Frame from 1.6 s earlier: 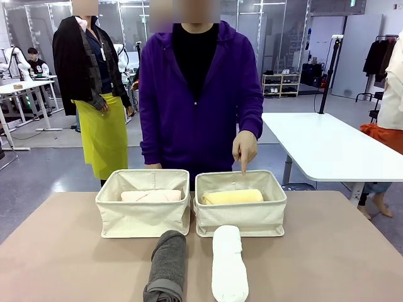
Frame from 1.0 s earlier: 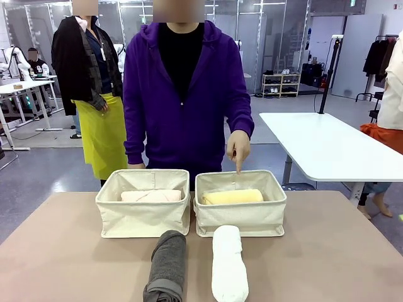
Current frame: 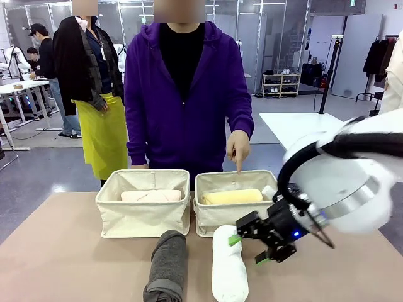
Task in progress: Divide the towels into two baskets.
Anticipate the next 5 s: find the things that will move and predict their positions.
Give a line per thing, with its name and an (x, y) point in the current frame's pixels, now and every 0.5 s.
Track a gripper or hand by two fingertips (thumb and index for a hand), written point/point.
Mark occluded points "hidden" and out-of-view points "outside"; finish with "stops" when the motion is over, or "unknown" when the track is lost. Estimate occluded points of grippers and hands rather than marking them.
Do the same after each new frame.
white rolled towel: (229, 264) (228, 264) (227, 263) (226, 263) (225, 259) (285, 270) (303, 260) (305, 257) (280, 223) (254, 190) (241, 179)
human hand on the right: (229, 159)/(239, 174) (230, 160)/(239, 176) (231, 161)/(240, 177) (231, 162)/(240, 178) (231, 162)/(240, 178) (231, 162)/(240, 178) (230, 162)/(239, 178) (230, 162)/(240, 178) (230, 160)/(240, 176) (230, 159)/(239, 173) (228, 167)/(235, 176)
robot's right gripper: (255, 262)/(231, 243) (240, 283)/(213, 268) (237, 285)/(213, 272) (227, 279)/(220, 275) (231, 273)/(220, 269) (287, 276)/(277, 280) (326, 263)/(322, 274) (326, 259)/(323, 270) (285, 188)/(284, 198) (263, 172)/(265, 181) (253, 174)/(256, 186)

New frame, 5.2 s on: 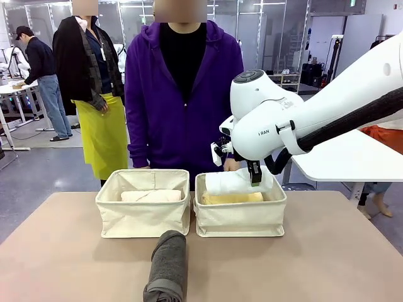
white rolled towel: (239, 181) (236, 204) (235, 213) stops
human hand on the right: (226, 172)/(232, 179) (234, 176)/(238, 182) (227, 177)/(231, 183) (229, 176)/(233, 182) (229, 176)/(233, 182) (229, 176)/(233, 182) (229, 176)/(233, 182) (229, 174)/(234, 180) (230, 172)/(235, 177) (239, 149)/(244, 160) (239, 161)/(247, 177)
human hand on the left: (149, 177)/(145, 184) (148, 178)/(144, 185) (148, 178)/(144, 185) (148, 178)/(144, 185) (149, 178)/(144, 185) (149, 178)/(145, 185) (149, 178)/(145, 185) (151, 178)/(146, 185) (153, 178)/(149, 184) (164, 177)/(160, 184) (170, 175)/(166, 182)
robot's right gripper: (251, 169)/(255, 187) (249, 166)/(253, 185) (249, 165)/(253, 185) (249, 165)/(253, 185) (249, 165)/(253, 185) (264, 166)/(266, 184) (323, 181)/(324, 185) outside outside stops

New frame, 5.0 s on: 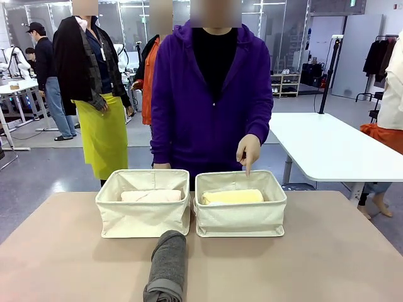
dark gray rolled towel: (167, 269) (167, 269) (167, 269) (167, 269) (167, 269) (167, 269) (167, 269) (170, 267) (173, 264) (175, 256) (178, 242)
human hand on the right: (239, 161)/(247, 177) (239, 160)/(247, 176) (233, 161)/(242, 177) (229, 160)/(239, 176) (228, 159)/(238, 176) stops
human hand on the left: (170, 175)/(166, 182) (171, 174)/(167, 181) (159, 174)/(154, 181) (145, 175)/(141, 182) (144, 176)/(140, 182) (147, 176)/(143, 182) (149, 176)/(145, 182) (150, 175)/(145, 182) (150, 175)/(145, 182) outside outside
robot's left gripper: outside outside (53, 224)/(53, 234) (112, 224)/(97, 235) (154, 252)/(132, 260) (167, 264)/(143, 272) (178, 263)/(154, 271) (182, 271)/(168, 275) (180, 269)/(171, 272) (179, 245)/(172, 244) (177, 238)/(171, 234)

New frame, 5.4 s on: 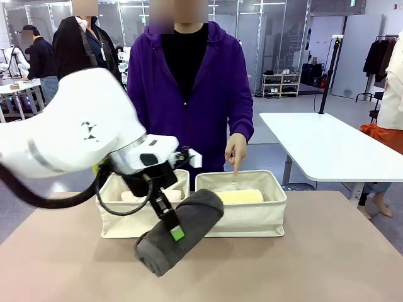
dark gray rolled towel: (179, 232) (218, 201) (233, 177) (235, 182) (233, 188) stops
human hand on the right: (227, 160)/(236, 176) (227, 160)/(236, 176) (229, 157)/(235, 171) (234, 170)/(239, 178) (235, 173)/(240, 180) (231, 175)/(235, 182) (230, 175)/(234, 182) (229, 176)/(233, 182) (228, 176)/(232, 183) stops
robot's left gripper: (179, 237)/(174, 232) (212, 209)/(212, 202) (227, 182)/(229, 175) (229, 184)/(233, 173) (230, 183)/(233, 166) (231, 183)/(235, 162) (231, 184)/(234, 164) (231, 184)/(234, 164) (226, 169)/(220, 152) (202, 169)/(192, 156) (202, 169)/(192, 156)

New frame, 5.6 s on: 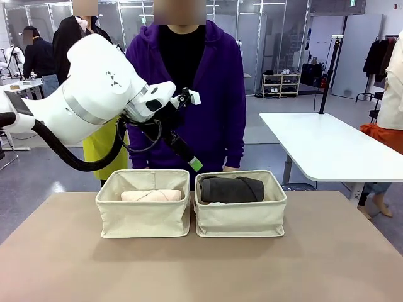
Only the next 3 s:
robot's left gripper: (200, 167)/(190, 157) (185, 159)/(176, 162) (90, 168)/(87, 181) outside outside stops

